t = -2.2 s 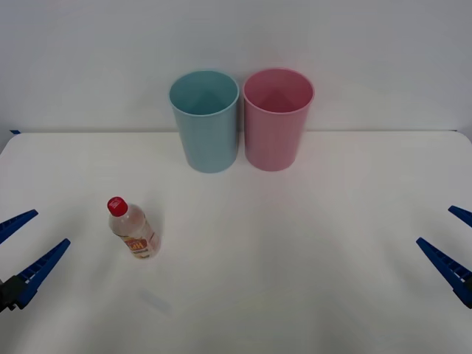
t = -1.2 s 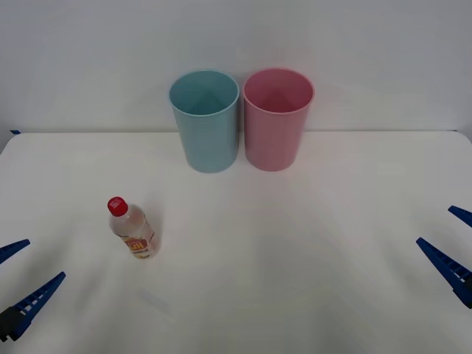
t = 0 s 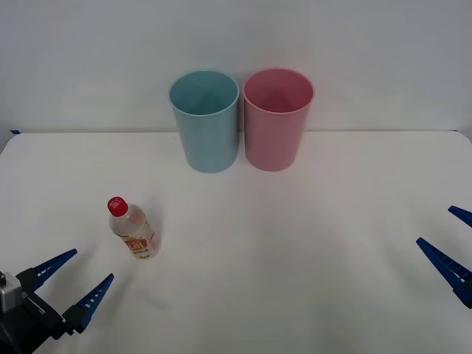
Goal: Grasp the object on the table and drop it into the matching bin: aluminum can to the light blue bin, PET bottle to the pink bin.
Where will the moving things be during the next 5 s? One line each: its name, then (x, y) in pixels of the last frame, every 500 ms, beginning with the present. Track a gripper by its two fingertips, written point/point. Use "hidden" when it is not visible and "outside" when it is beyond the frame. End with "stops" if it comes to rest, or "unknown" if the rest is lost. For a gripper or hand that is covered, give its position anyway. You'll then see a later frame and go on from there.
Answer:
PET bottle with red cap: (134, 229) (134, 229) (134, 229) (134, 229) (134, 229) (125, 224) (115, 219) (105, 213) (97, 166) (90, 117) (133, 69)
robot's left gripper: (110, 275)/(76, 253) (131, 262)/(99, 241) (145, 252)/(112, 232) (156, 241)/(123, 223) (163, 236)/(130, 219) (151, 231)/(139, 225) (144, 230)/(137, 226) (126, 213)/(117, 209) (108, 169)/(98, 166) (119, 117)/(110, 114) (161, 71)/(153, 68)

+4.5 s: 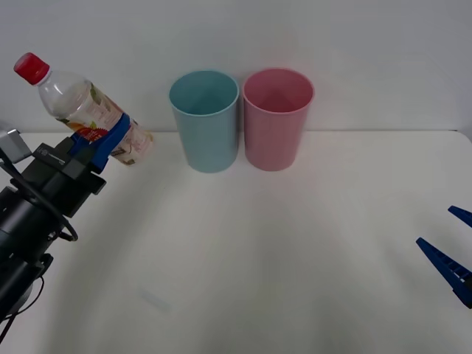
PET bottle with red cap: (90, 114) (137, 67) (195, 38) (239, 23) (279, 10) (289, 16) (281, 77) (272, 113) stops
robot's left gripper: (120, 113)/(111, 111) (165, 69)/(157, 67) (218, 42)/(209, 39) (262, 22)/(253, 18) (295, 17)/(285, 13) (303, 21)/(291, 17) (317, 29)/(272, 14) (288, 38)/(244, 23) (237, 58)/(196, 41) (175, 91)/(138, 70) (110, 136)/(72, 109)

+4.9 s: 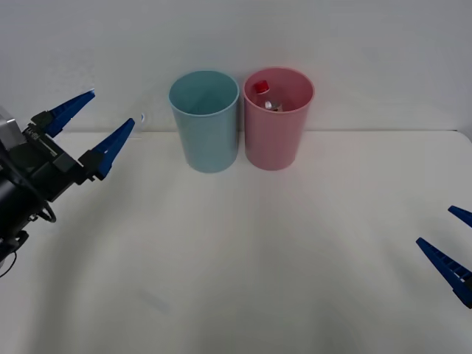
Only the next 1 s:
robot's left gripper: (125, 123)/(88, 98) (77, 170)/(39, 139) (42, 216)/(3, 183)

